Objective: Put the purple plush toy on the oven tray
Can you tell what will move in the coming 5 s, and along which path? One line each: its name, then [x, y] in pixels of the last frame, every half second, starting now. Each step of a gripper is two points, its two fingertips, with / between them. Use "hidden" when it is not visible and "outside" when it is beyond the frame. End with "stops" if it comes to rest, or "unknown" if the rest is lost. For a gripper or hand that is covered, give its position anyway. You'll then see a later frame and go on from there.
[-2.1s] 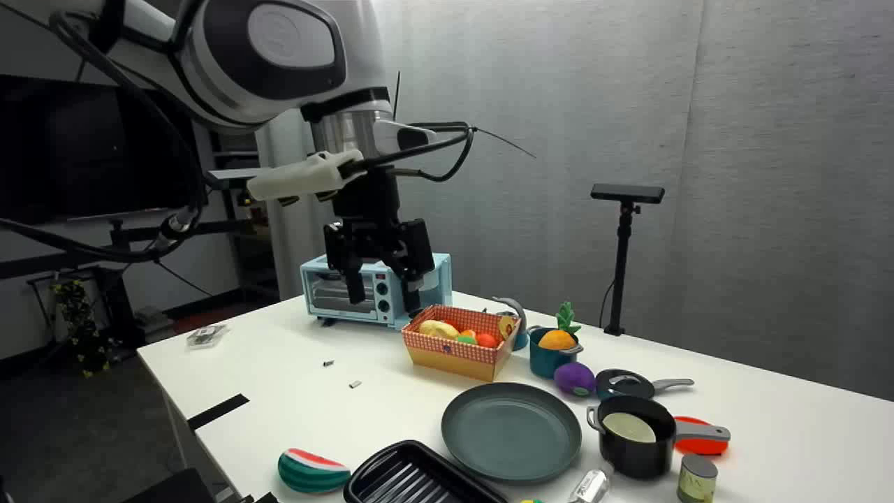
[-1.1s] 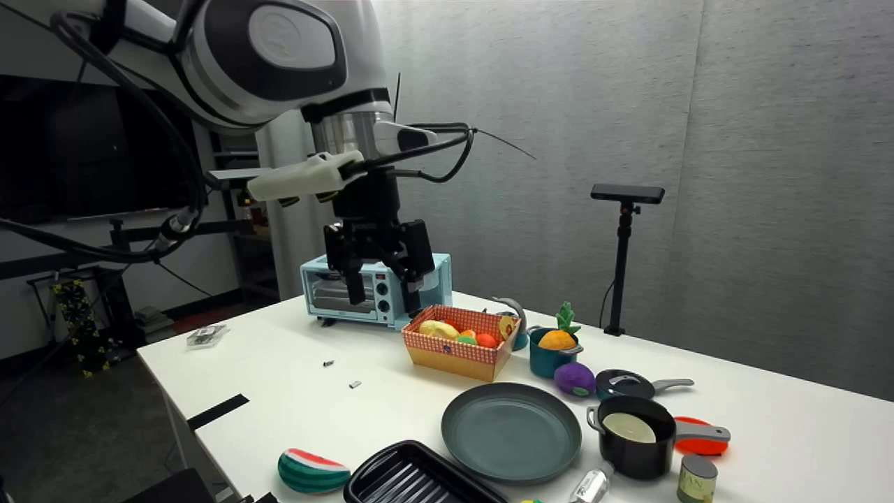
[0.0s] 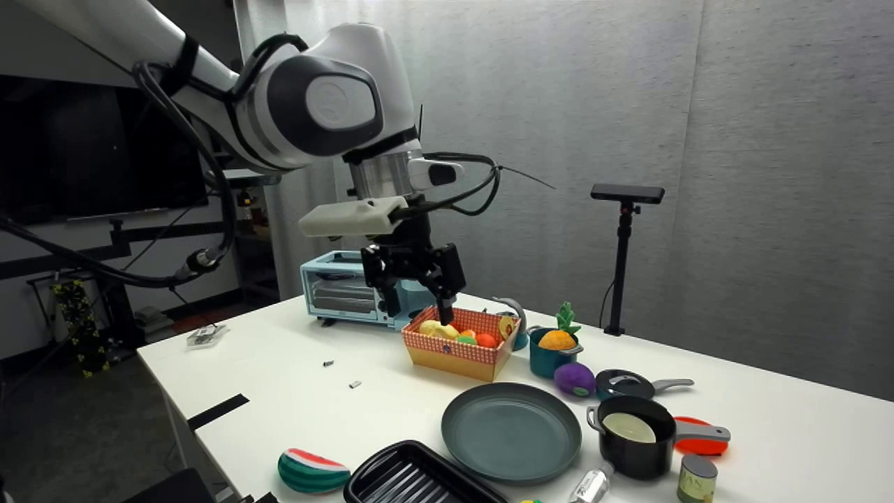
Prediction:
gripper: [446, 321]/[397, 315] [480, 338]/[435, 330] [516, 358]/[477, 346] [552, 361]/[516, 347] [577, 351]/[542, 338] [588, 352]/[554, 339] [588, 363]/[555, 350] [589, 371]/[556, 357] [587, 376]/[555, 362] [589, 359]/[557, 345] [597, 346]/[565, 332]

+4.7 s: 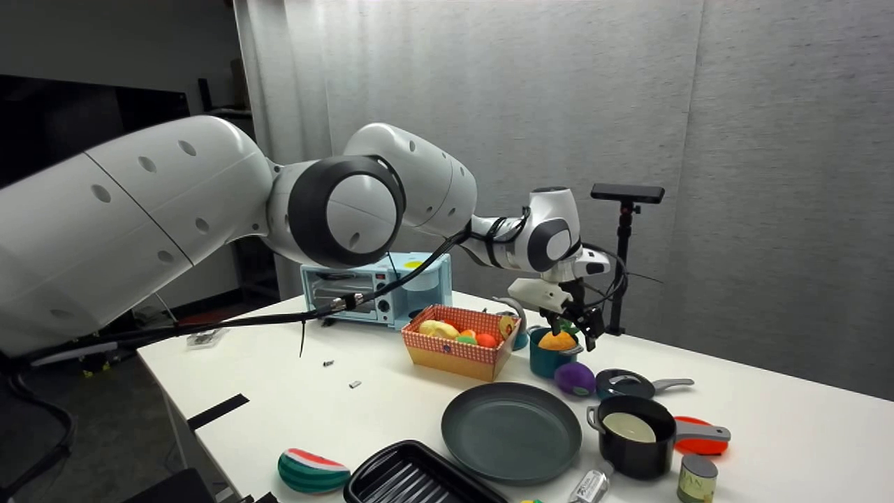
purple plush toy: [574, 379] [574, 379] [574, 379] [574, 379] [574, 379] [574, 379] [573, 379] [572, 378] [563, 367] [553, 357] [541, 343]
gripper: [591, 351]/[559, 337] [599, 346]/[567, 332] [591, 362]/[559, 347] [575, 378]/[543, 361] [574, 383]/[542, 366] [590, 389]/[557, 371] [586, 385]/[555, 368] [575, 384]/[555, 374] [568, 382]/[563, 379] [548, 378]/[544, 376] [539, 345]/[535, 343]

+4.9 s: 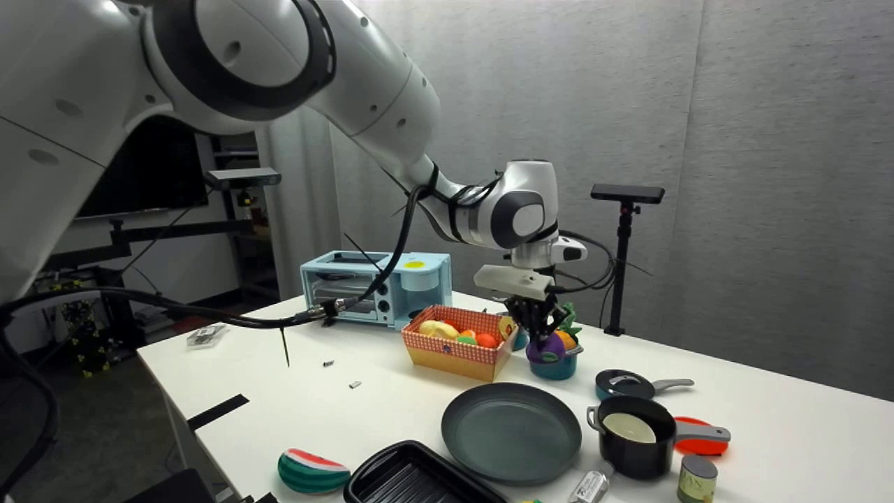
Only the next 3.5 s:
purple plush toy: [545, 348] [519, 310] [496, 290] [475, 294] [461, 300] [445, 400] [439, 482] [444, 490]
gripper: [541, 350]/[537, 348] [519, 309]/[514, 308] [488, 285]/[482, 283] [463, 294]/[457, 293] [454, 302]/[449, 300] [459, 307]/[428, 296] [469, 303]/[417, 287] [467, 303]/[415, 287]

